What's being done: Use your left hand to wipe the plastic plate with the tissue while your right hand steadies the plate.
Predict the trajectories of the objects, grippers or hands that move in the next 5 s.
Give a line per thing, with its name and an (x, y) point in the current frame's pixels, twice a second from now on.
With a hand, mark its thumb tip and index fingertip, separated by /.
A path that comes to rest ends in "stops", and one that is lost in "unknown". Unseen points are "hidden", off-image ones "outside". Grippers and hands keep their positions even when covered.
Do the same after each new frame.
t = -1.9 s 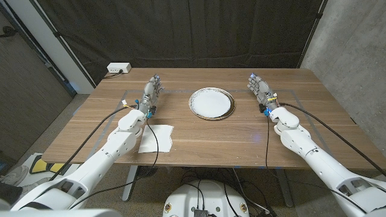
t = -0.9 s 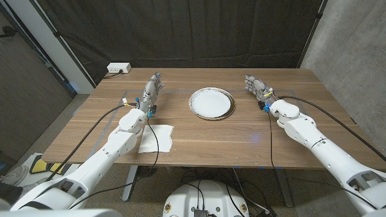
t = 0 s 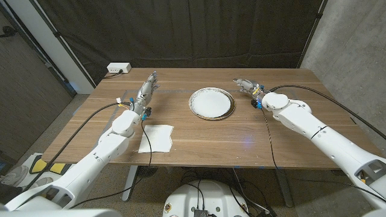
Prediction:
left robot hand: (159, 86)/(156, 72) (155, 87)/(153, 73) (152, 87)/(153, 74) (150, 89)/(152, 76) (149, 90)/(151, 78) (148, 91)/(150, 80) (146, 92)/(149, 81) (147, 93)/(150, 82) (147, 93)/(150, 82) (149, 94)/(152, 85) (152, 101)/(155, 90)
right robot hand: (240, 90)/(234, 80) (238, 90)/(228, 83) (228, 90)/(224, 87) (221, 90)/(226, 91) (218, 93)/(226, 93) (216, 96)/(227, 96) (218, 98)/(228, 101) (220, 102)/(229, 107) (220, 105)/(226, 113) (219, 104)/(223, 114) (219, 103)/(221, 112)

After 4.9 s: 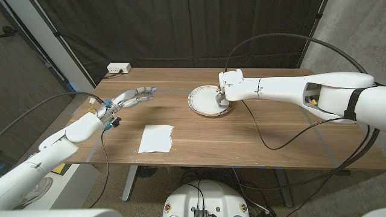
white tissue: (156, 139) (156, 139) (156, 139) (156, 139) (156, 139) (157, 138) (159, 137) (160, 134) (162, 132) (159, 129) (157, 126)
left robot hand: (153, 98)/(155, 89) (149, 115)/(155, 95) (148, 125)/(157, 106) (147, 135)/(159, 116) (146, 143)/(161, 125) (148, 145)/(163, 128) (150, 145)/(164, 130) (151, 142)/(164, 131) (152, 139)/(164, 131) (150, 134)/(161, 130) (149, 128)/(157, 127)

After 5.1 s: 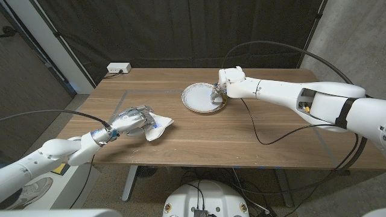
white tissue: (156, 125) (155, 106) (154, 87) (163, 76) (173, 70) (180, 72) (186, 80) (191, 88) (195, 93) (195, 95) (197, 97)
left robot hand: (149, 127)/(156, 126) (148, 110)/(155, 108) (147, 93)/(154, 89) (156, 82)/(163, 77) (166, 75)/(173, 70) (173, 77)/(180, 73) (179, 83)/(185, 80) (184, 90)/(189, 87) (188, 94)/(193, 92) (188, 96)/(193, 94) (189, 99)/(194, 97)

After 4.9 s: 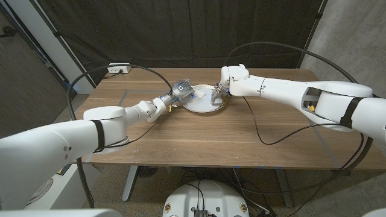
white tissue: (196, 96) (199, 104) (202, 112) (204, 119) (198, 112) (192, 102) (192, 98) (195, 98) (197, 101) (196, 93) (190, 80)
left robot hand: (189, 98)/(194, 96) (191, 104)/(197, 103) (194, 111)/(200, 111) (197, 118)/(203, 118) (191, 112)/(197, 111) (185, 103)/(190, 102) (184, 99)/(189, 98) (186, 99)/(192, 99) (188, 101)/(194, 101) (189, 93)/(195, 91) (183, 82)/(189, 78)

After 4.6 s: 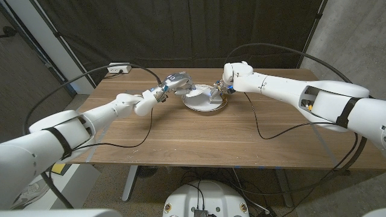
white tissue: (196, 91) (189, 77) (182, 63) (176, 64) (165, 69) (151, 73) (150, 86) (154, 93) stops
left robot hand: (189, 91)/(195, 89) (182, 80)/(187, 76) (174, 69)/(180, 63) (167, 70)/(173, 64) (157, 74)/(162, 69) (145, 77)/(149, 73) (144, 88)/(149, 84) (152, 95)/(155, 85) (152, 87)/(154, 77) (151, 80)/(154, 69) (152, 73)/(147, 59)
right robot hand: (210, 101)/(218, 106) (211, 102)/(219, 106) (211, 103)/(220, 107) (213, 95)/(225, 98) (217, 87)/(224, 83) (222, 80)/(229, 73) (226, 78)/(233, 72) (227, 77)/(236, 72) (230, 77)/(233, 73) (233, 77)/(229, 74) (235, 79)/(234, 69)

